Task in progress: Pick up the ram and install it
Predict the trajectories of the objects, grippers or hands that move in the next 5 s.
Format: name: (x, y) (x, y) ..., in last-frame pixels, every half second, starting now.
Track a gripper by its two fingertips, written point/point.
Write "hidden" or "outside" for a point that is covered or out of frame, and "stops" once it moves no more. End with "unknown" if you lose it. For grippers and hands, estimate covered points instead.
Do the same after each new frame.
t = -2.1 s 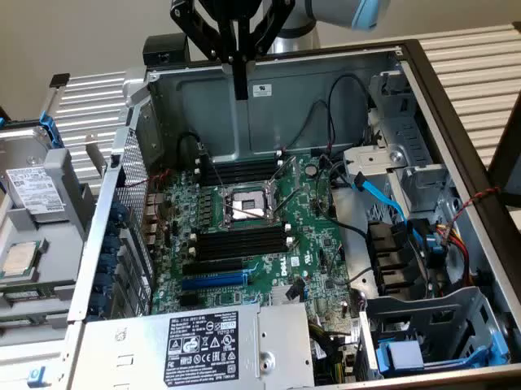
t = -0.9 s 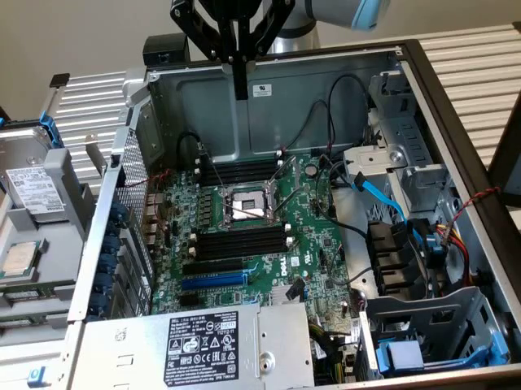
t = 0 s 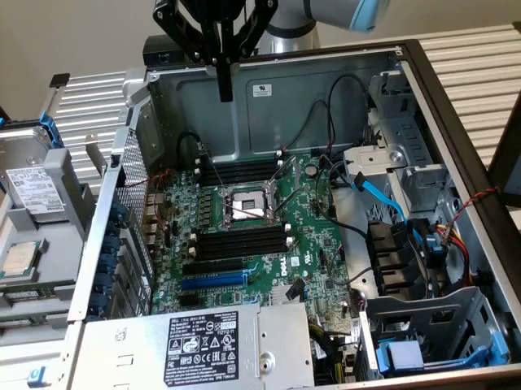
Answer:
black robot gripper: (224, 102)/(230, 101) (207, 104)/(213, 103) (191, 107)/(197, 106) (178, 109)/(184, 108) (165, 112)/(171, 111) (151, 114)/(157, 114) (128, 118)/(134, 117) (108, 121)/(114, 120) (88, 124)/(95, 123) (69, 128)/(75, 127) (50, 132)/(56, 131)

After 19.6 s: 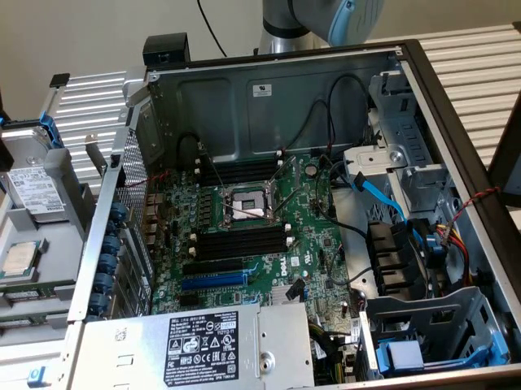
black robot gripper: (8, 171)/(11, 165) (8, 171)/(11, 165) (8, 172)/(12, 166) (9, 173)/(12, 167) (8, 184)/(11, 178) (7, 195)/(11, 189) (7, 206)/(10, 199) (6, 216)/(9, 210) (7, 226)/(11, 219) (9, 234)/(13, 228) (11, 243)/(15, 236)

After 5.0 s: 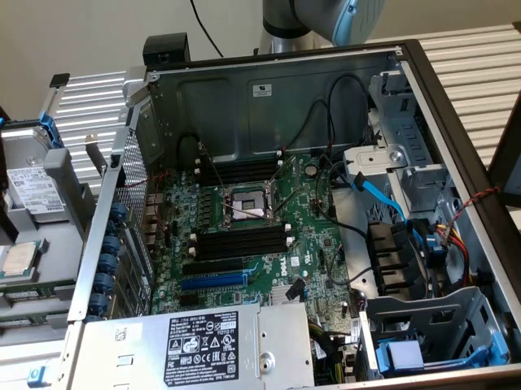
black robot gripper: (11, 243)/(15, 236) (11, 250)/(14, 243) (10, 256)/(13, 250) (9, 263)/(13, 256) (9, 269)/(13, 261) (11, 272)/(14, 265) (11, 277)/(15, 268) (11, 289)/(19, 267) (12, 298)/(21, 270) (14, 306)/(22, 276) (17, 314)/(26, 283)

